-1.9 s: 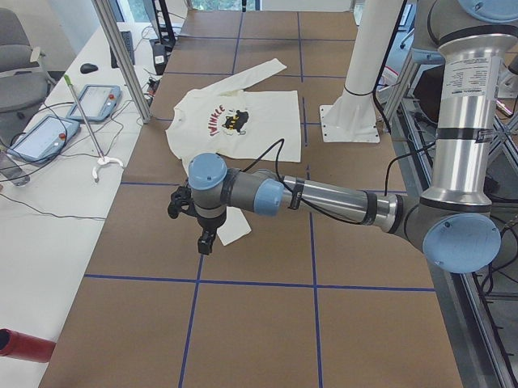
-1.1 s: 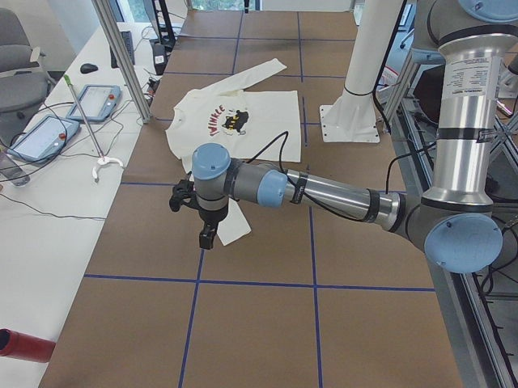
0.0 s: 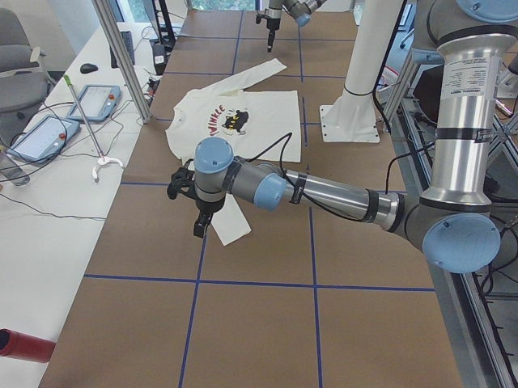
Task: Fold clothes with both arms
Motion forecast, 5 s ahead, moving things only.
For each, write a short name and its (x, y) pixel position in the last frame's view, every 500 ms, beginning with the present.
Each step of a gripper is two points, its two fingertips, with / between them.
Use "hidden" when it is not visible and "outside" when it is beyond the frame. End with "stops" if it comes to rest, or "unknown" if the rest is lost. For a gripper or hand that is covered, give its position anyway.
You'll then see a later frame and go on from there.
robot's left gripper: (202, 234)/(214, 209) (203, 233)/(214, 208) (203, 233)/(215, 209) (203, 234)/(215, 209) (203, 234)/(215, 209) (203, 234)/(215, 209) (203, 232)/(214, 208) (203, 231)/(215, 207) (204, 230)/(216, 206) (207, 227)/(219, 204) (216, 225)/(222, 201)
robot's right gripper: (269, 53)/(270, 49) (273, 60)/(276, 55) (275, 61)/(277, 57) (275, 62)/(277, 58) (275, 62)/(276, 60) (275, 60)/(275, 60) (261, 66)/(261, 66) (229, 82)/(229, 82) (213, 118)/(213, 118) (213, 136)/(216, 135) (210, 124)/(220, 121)

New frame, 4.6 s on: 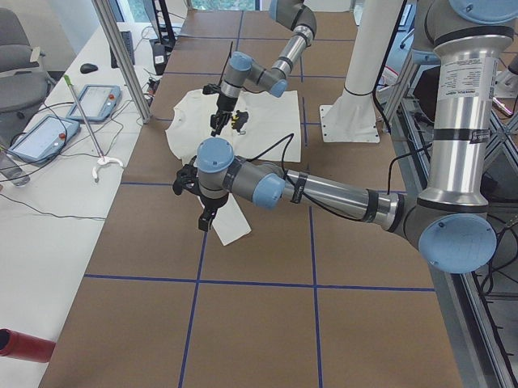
robot's left gripper: (208, 226)/(220, 202) (216, 228)/(222, 204) (216, 250)/(220, 227) (219, 253)/(220, 232) (220, 246)/(221, 229) (223, 248)/(224, 231) (225, 245)/(225, 235) (225, 228)/(225, 228) (226, 202)/(226, 201) (220, 127)/(220, 126) (224, 81)/(223, 80)
robot's right gripper: (212, 136)/(216, 135) (211, 119)/(222, 117) (221, 76)/(231, 77) (225, 51)/(234, 52) (228, 50)/(237, 50) (228, 50)/(237, 50) (228, 51)/(237, 51) (228, 53)/(237, 53) (229, 54)/(238, 54) (236, 47)/(243, 46) (244, 37)/(249, 36)

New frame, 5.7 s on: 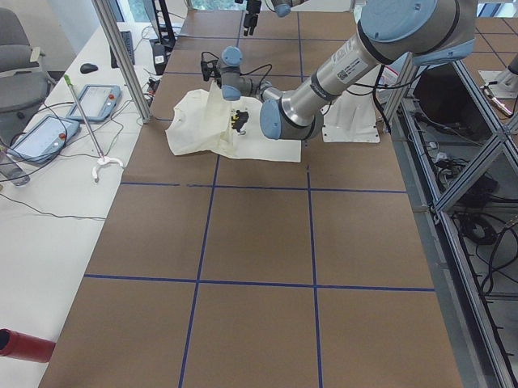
robot's left gripper: (216, 81)/(216, 80) (215, 85)/(213, 76) (224, 102)/(220, 85) (220, 129)/(219, 112) (215, 146)/(216, 129) (213, 152)/(214, 135) stops
robot's right gripper: (245, 37)/(250, 36) (245, 38)/(250, 37) (247, 56)/(253, 55) (257, 78)/(265, 75) (280, 88)/(288, 83) (289, 90)/(297, 85) (292, 90)/(299, 85) (294, 93)/(301, 89) (294, 94)/(300, 90) (292, 94)/(299, 90) (293, 94)/(296, 92)

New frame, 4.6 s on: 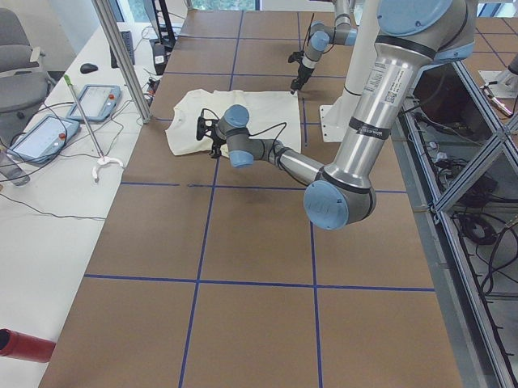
robot's left gripper: (211, 154)/(212, 137) (211, 154)/(212, 137) (217, 148)/(218, 131) (256, 141)/(253, 122) (290, 154)/(281, 138) (296, 158)/(288, 146) (297, 163)/(289, 152) (298, 164)/(291, 154) (298, 164)/(293, 156) (297, 159)/(296, 159) (301, 147)/(300, 146)
robot's right gripper: (292, 94)/(298, 90) (293, 93)/(295, 92) (295, 91)/(295, 91) (295, 89)/(295, 88) (294, 88)/(295, 88) (294, 88)/(294, 88) (294, 88)/(294, 88) (294, 88)/(294, 88) (294, 88)/(294, 88) (294, 88)/(294, 88) (295, 84)/(295, 84)

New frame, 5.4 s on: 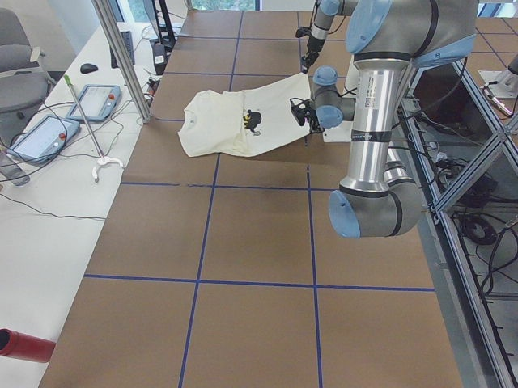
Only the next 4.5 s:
cream long-sleeve printed shirt: (244, 120) (236, 121) (229, 122) (224, 122) (219, 122) stops
robot's left gripper: (311, 132)/(311, 132) (287, 126)/(286, 125) (240, 136)/(240, 136) (214, 137)/(214, 137) (196, 148)/(196, 147) (191, 146)/(190, 146) (190, 149)/(189, 148) (193, 145)/(190, 133) (203, 135)/(200, 123) (206, 132)/(204, 120)
robot's right gripper: (304, 74)/(304, 74) (284, 71)/(284, 71) (245, 72)/(245, 71) (219, 73)/(220, 73) (211, 81)/(211, 81) (209, 84)/(209, 83) (208, 84)/(209, 84) (205, 80)/(211, 77) (226, 75)/(234, 73) (245, 85)/(253, 82)

